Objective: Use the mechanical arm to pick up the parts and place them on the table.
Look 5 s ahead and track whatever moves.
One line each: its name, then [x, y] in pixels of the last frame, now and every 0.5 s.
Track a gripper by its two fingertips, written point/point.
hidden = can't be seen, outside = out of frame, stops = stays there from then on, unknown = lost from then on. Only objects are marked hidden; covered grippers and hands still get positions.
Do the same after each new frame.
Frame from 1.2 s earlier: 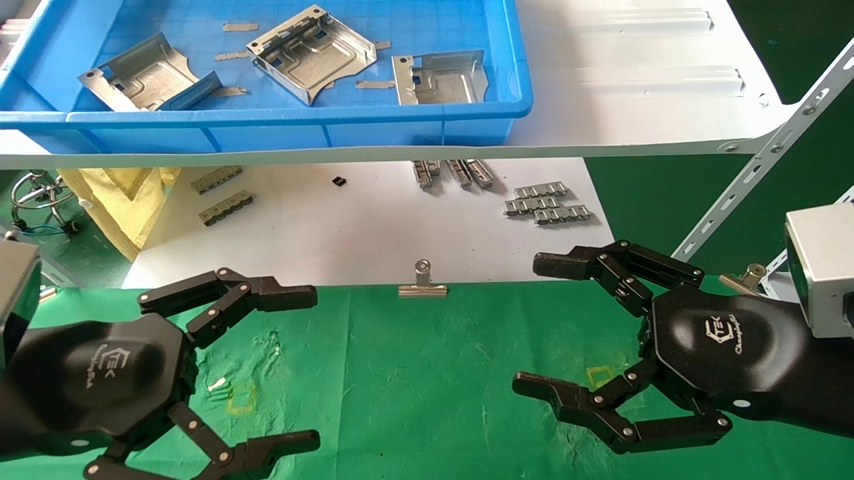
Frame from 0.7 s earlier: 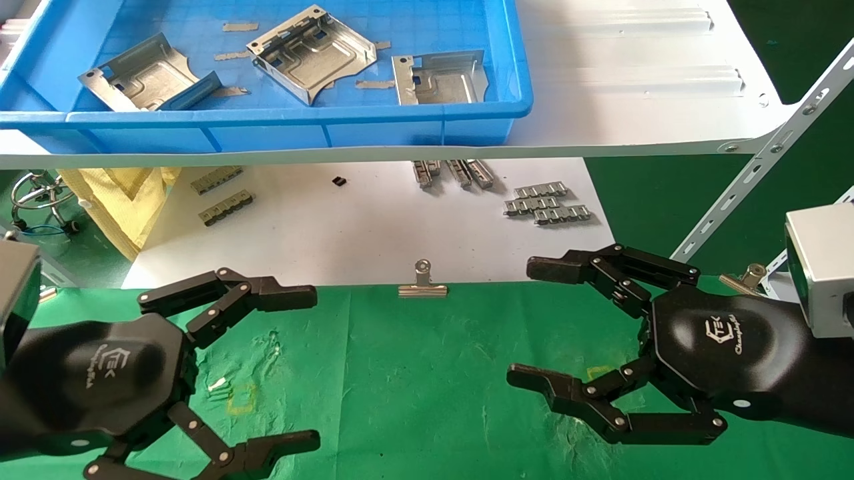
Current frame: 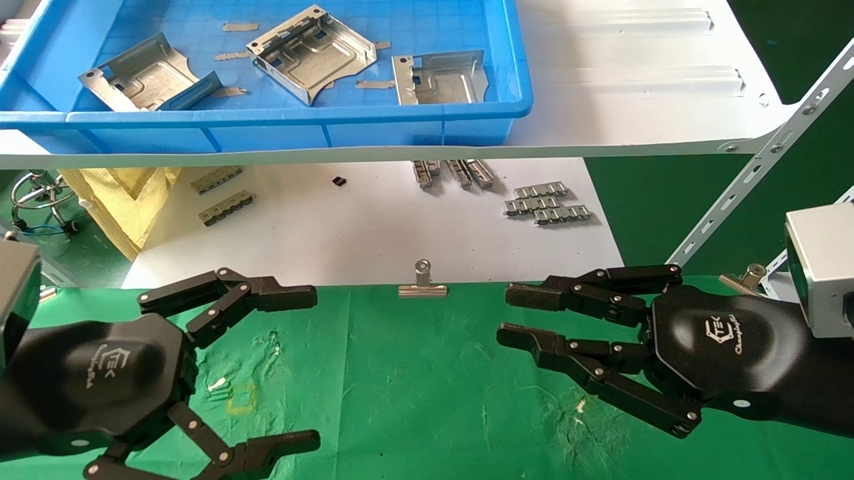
silver metal bracket: [312, 55] [312, 55] [312, 55] [312, 55] [315, 48] [318, 36] [322, 25] [297, 72] [257, 250] [240, 368] [236, 399]
robot's left gripper: [315, 421]/[312, 302] [327, 249]/[307, 150] [350, 4]/outside [323, 30]/outside [319, 46]/[280, 14] [305, 41]/[283, 23] [308, 1]/outside [286, 18]/[281, 6] [248, 213]/[246, 201] [236, 335]/[237, 325] [240, 355]/[241, 343]
robot's right gripper: [504, 334]/[510, 286] [503, 315]/[505, 303] [503, 312]/[504, 306] [503, 312]/[504, 306] [503, 320]/[506, 298] [507, 345]/[515, 278] [518, 370]/[529, 263] [522, 377]/[534, 259] stops

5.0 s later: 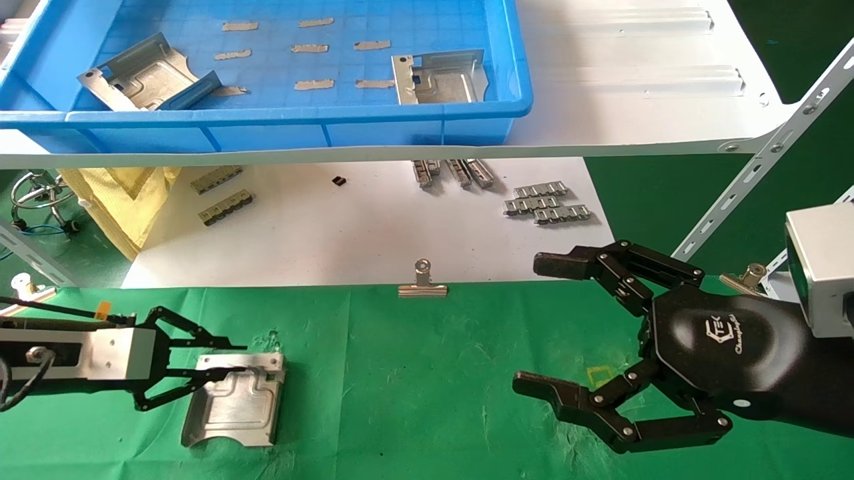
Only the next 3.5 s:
robot's left gripper: [240, 355]/[241, 343] [232, 345]/[228, 319] [231, 347]/[215, 305] [246, 342]/[228, 288] [269, 335]/[252, 272] [289, 345]/[276, 268] [308, 392]/[302, 288] [317, 437]/[316, 311]

